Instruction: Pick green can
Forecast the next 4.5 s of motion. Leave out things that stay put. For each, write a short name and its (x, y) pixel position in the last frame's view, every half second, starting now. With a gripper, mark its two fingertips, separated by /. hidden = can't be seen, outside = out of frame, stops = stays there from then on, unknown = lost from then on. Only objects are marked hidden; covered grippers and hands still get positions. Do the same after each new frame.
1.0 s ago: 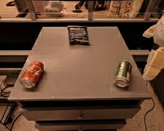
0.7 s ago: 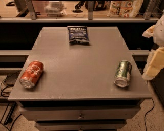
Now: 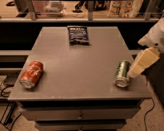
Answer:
green soda can: (123, 74) (123, 74) (123, 74) (123, 74) (123, 74) (123, 73) (123, 70) (122, 67) (121, 62) (122, 57)
robot gripper: (131, 76)/(139, 42) (126, 74)/(135, 49) (121, 73)/(131, 55) (117, 75)/(124, 60) (113, 77)/(121, 63) (110, 77)/(120, 64) (111, 75)/(120, 63) (111, 70)/(119, 59) (112, 59)/(117, 52) (114, 51)/(119, 45)

